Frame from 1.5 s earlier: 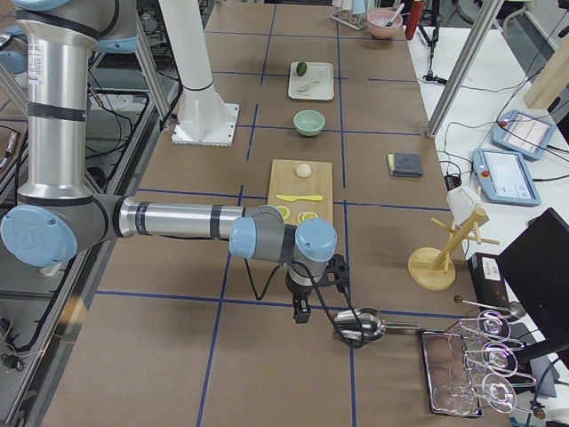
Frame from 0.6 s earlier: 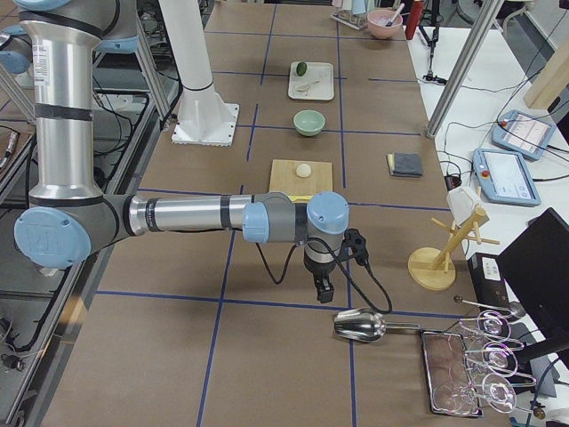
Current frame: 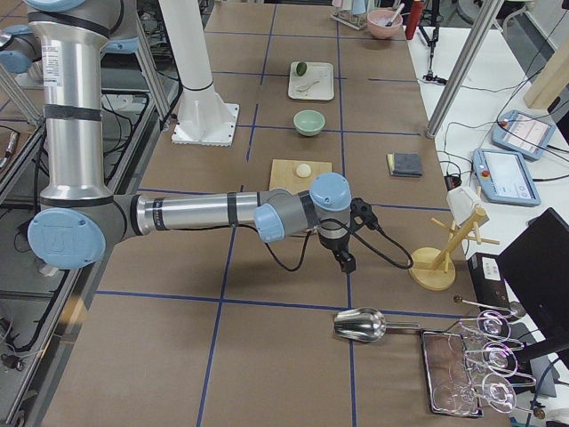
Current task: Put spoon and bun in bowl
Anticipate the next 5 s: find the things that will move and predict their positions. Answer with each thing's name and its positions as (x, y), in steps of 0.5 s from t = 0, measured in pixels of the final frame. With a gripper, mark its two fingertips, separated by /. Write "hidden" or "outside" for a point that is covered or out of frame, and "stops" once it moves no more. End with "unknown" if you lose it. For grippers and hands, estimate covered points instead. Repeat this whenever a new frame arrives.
white spoon: (307, 86) (307, 86) (307, 86) (307, 86) (307, 86) (307, 86) (307, 86) (307, 86) (310, 88) (312, 91) (310, 101)
robot's left gripper: outside (351, 3)/(341, 9) (341, 30)/(334, 36) (319, 63)/(322, 69) (310, 77)/(317, 82) (309, 78)/(316, 84) (311, 81)/(315, 85) (314, 82)/(314, 83) (316, 84)/(317, 84) (322, 90)/(323, 90) (320, 102)/(321, 102)

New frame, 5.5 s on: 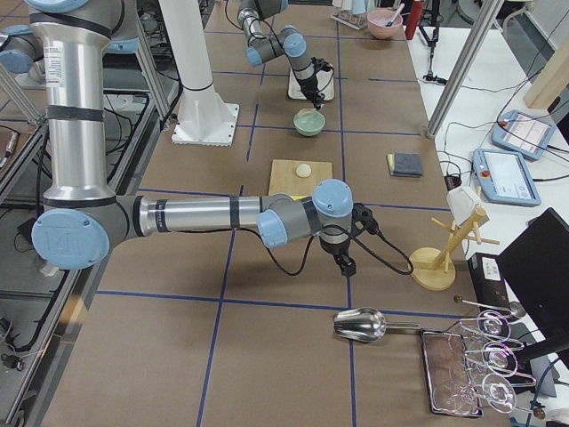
round white bun: (303, 170) (303, 170) (303, 170) (303, 170) (303, 170) (303, 170) (303, 170) (303, 170) (303, 170) (304, 167) (309, 145)
robot's left gripper: (316, 109)/(317, 109) (312, 106)/(319, 110) (309, 83)/(314, 93) (326, 44)/(323, 56) (346, 2)/(338, 13) outside outside stops
robot's right gripper: (328, 247)/(345, 272) (328, 248)/(345, 272) (333, 233)/(349, 258) (333, 185)/(343, 210) (328, 149)/(334, 172) (316, 147)/(320, 167) (307, 158)/(310, 176) (303, 155)/(306, 171) (302, 159)/(305, 172) (303, 165)/(304, 172) (306, 157)/(306, 158)

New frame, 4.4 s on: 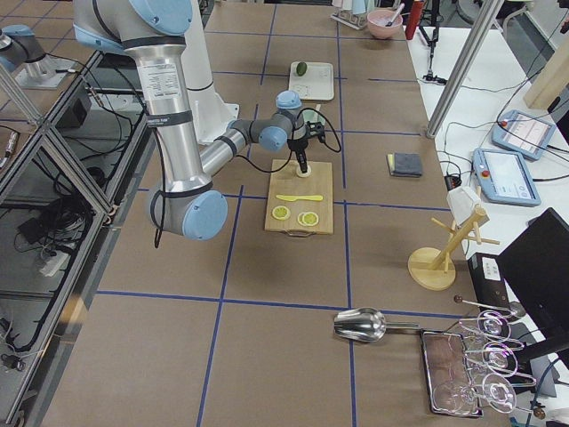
round white bun: (303, 170) (308, 148) (313, 126) (309, 125) (304, 124) stops
robot's right gripper: (302, 164)/(304, 172) (305, 161)/(305, 162) (312, 125)/(312, 126) (312, 116)/(312, 117) (312, 112)/(312, 121) (324, 114)/(328, 128) (341, 153)/(353, 170) (334, 222)/(348, 246) (299, 268)/(305, 299) (292, 273)/(297, 304) (291, 274)/(296, 305)

